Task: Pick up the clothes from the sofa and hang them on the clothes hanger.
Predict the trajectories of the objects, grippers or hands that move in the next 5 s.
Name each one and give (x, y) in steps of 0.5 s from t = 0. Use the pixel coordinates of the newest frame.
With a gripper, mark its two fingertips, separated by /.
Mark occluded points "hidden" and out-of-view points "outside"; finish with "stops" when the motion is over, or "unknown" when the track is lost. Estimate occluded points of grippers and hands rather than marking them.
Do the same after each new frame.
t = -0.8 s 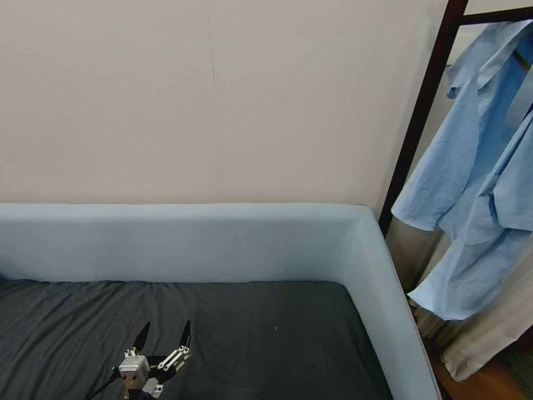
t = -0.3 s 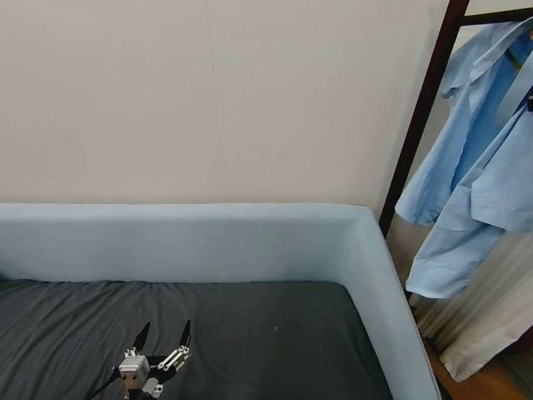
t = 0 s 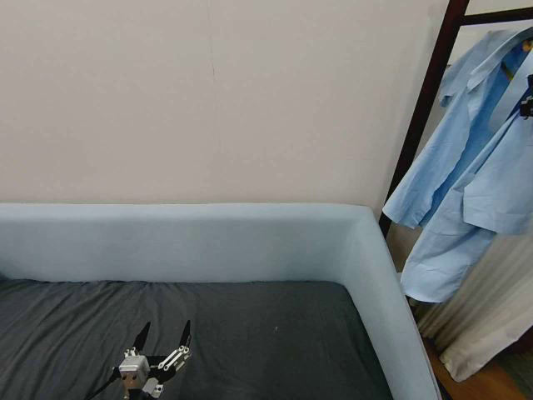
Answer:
light blue shirt: (476, 168) (478, 166) (480, 163) (475, 165) (469, 168) (460, 173) (454, 175) (451, 178) (452, 174) (455, 169) (453, 167)
yellow clothes hanger: (521, 64) (521, 61) (521, 64) (518, 57) (513, 57) (507, 56) (501, 53) (496, 57) stops
robot's right gripper: outside outside outside (531, 82)/(531, 82) (526, 91)/(525, 91) (511, 89)/(510, 89) (502, 86)/(501, 86) (496, 91)/(491, 91) (508, 79)/(474, 82) (496, 57)/(443, 63) (426, 86)/(381, 88)

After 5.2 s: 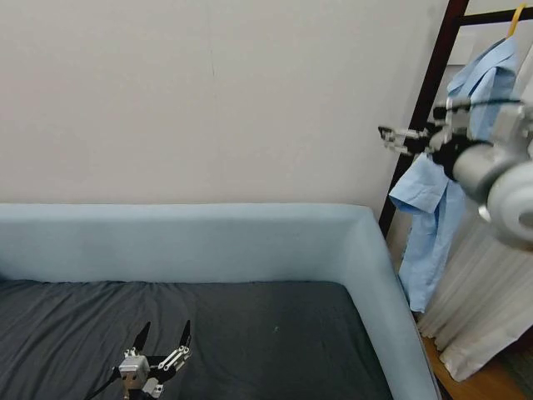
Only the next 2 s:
robot's right gripper: (424, 122)/(383, 125) (412, 185)/(374, 189) (409, 271)/(373, 275) (417, 333)/(377, 335) unknown

